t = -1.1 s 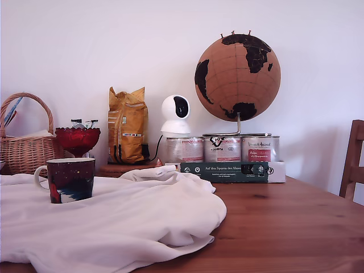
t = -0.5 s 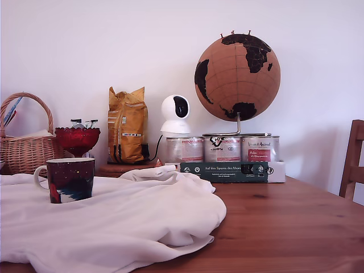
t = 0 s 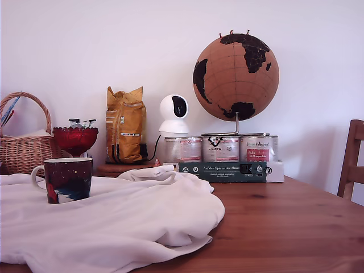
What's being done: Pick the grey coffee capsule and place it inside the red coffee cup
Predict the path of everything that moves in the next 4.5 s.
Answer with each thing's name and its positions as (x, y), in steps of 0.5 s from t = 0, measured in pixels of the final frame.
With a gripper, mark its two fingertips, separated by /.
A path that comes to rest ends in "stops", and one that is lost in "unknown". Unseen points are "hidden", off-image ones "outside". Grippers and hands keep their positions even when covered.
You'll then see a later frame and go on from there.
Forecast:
grey coffee capsule: hidden hidden hidden hidden hidden (36, 123) (67, 130) hidden hidden hidden
black robot gripper: outside outside outside outside outside (47, 114)/(36, 118) (80, 121)/(67, 125) (81, 135)/(52, 138) outside outside

